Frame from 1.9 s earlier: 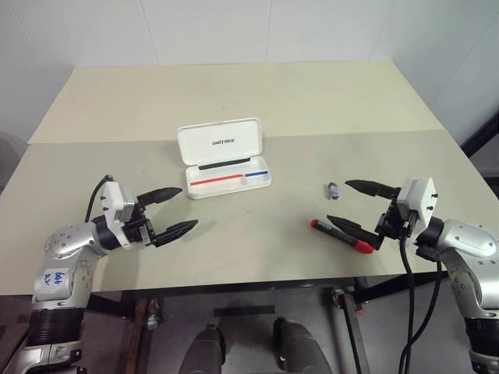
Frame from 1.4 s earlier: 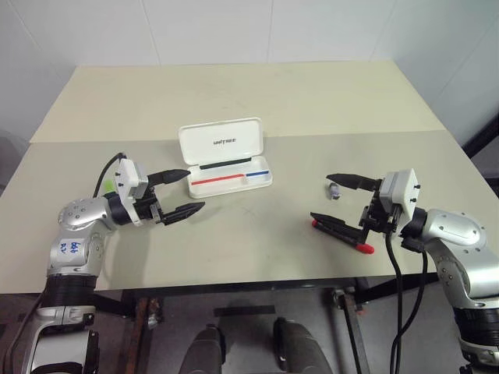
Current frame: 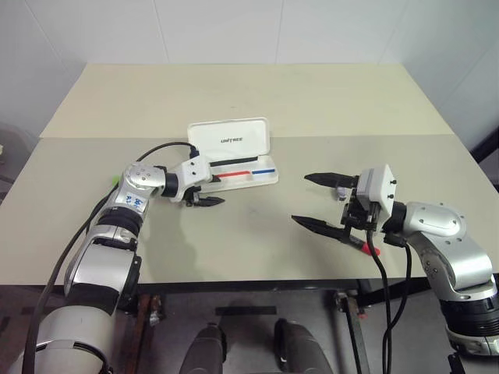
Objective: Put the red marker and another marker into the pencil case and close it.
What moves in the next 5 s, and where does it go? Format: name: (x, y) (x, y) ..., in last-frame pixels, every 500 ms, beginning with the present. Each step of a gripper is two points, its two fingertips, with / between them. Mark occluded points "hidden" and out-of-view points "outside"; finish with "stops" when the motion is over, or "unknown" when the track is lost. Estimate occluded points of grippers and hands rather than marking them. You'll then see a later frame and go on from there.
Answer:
white pencil case: (228, 156) (232, 158) (239, 171) (248, 187) stops
red and black marker: (345, 236) (345, 236) (345, 236) (345, 236) (345, 236) (345, 236) (345, 236) (342, 233) (327, 219) (299, 197) (257, 195)
left gripper: (221, 180)/(225, 200) (223, 188)/(226, 196) (229, 202)/(231, 209) (236, 219)/(237, 225) (240, 223)/(240, 237) (252, 222)/(251, 245) (235, 213)/(233, 240) (203, 201)/(202, 229) (197, 199)/(198, 226) (190, 199)/(193, 226) (194, 196)/(198, 224)
right gripper: (304, 177)/(292, 216) (305, 172)/(292, 212) (304, 171)/(290, 212) (303, 172)/(288, 213) (299, 171)/(285, 212) (300, 178)/(286, 218) (328, 204)/(315, 236) (348, 221)/(336, 246) (332, 212)/(325, 229) (303, 192)/(299, 203) (260, 190)/(258, 203)

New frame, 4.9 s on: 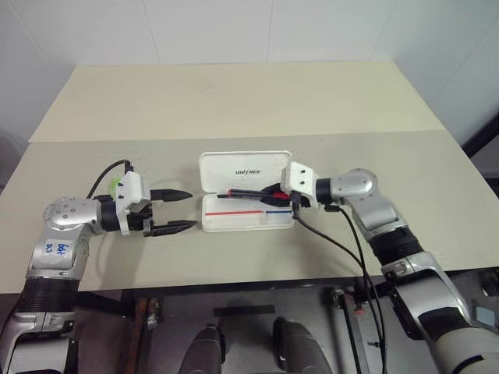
green highlighter: (118, 196) (118, 196) (118, 196) (118, 196) (118, 196) (118, 196) (136, 178) (196, 149) (212, 175) (228, 201) (240, 217)
left gripper: (193, 196)/(197, 223) (195, 200)/(200, 227) (146, 191)/(164, 206) (98, 188)/(126, 193) (84, 200)/(113, 200) (104, 199)/(125, 199) (128, 180)/(142, 183) (189, 150)/(200, 160) (206, 168)/(213, 184) (224, 187)/(226, 209) (238, 200)/(237, 229)
right gripper: (262, 190)/(260, 200) (252, 189)/(252, 213) (273, 193)/(274, 226) (292, 196)/(294, 236) (299, 196)/(300, 236) (297, 195)/(296, 236) (298, 196)/(297, 236) (307, 198)/(303, 236) (315, 198)/(307, 236) (322, 199)/(312, 237) (327, 199)/(314, 236)

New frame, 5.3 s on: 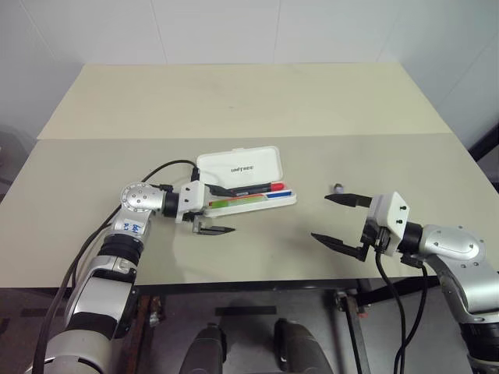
green highlighter: (237, 203) (237, 215) stops
small purple eraser: (337, 191) (337, 191) (337, 191) (328, 191) (317, 191) (277, 196) (275, 203) stops
left gripper: (237, 196)/(235, 230) (240, 202)/(238, 238) (228, 181)/(230, 221) (215, 177)/(220, 218) (208, 178)/(215, 217) (200, 192)/(205, 229) (199, 193)/(205, 231) (196, 193)/(203, 230) (191, 192)/(197, 219) (180, 190)/(181, 193) (170, 171)/(173, 174)
right gripper: (324, 197)/(311, 233) (333, 190)/(312, 218) (355, 187)/(322, 195) (337, 187)/(316, 192) (314, 185)/(307, 187) (274, 192)/(271, 203) (270, 191)/(268, 212) (277, 188)/(275, 218) (299, 181)/(295, 218) (317, 174)/(307, 209) (314, 176)/(303, 212)

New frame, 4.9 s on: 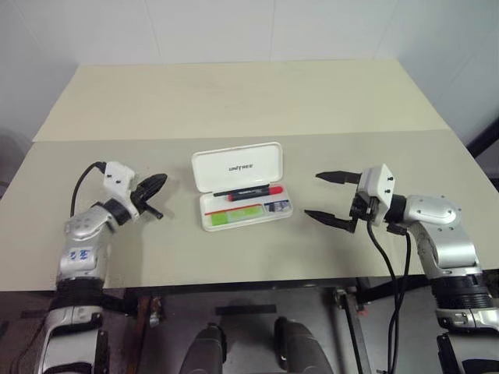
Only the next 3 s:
white pencil case: (242, 186) (244, 189) (247, 199) (250, 205) stops
left gripper: (165, 174)/(167, 177) (194, 158)/(197, 161) (218, 177)/(219, 180) (240, 203)/(241, 206) (241, 201)/(242, 206) (216, 192)/(221, 205) (179, 182)/(193, 212)
right gripper: (315, 175)/(304, 211) (311, 181)/(300, 216) (310, 182)/(297, 216) (310, 184)/(295, 217) (311, 185)/(293, 217) (313, 183)/(294, 215) (317, 180)/(299, 211)

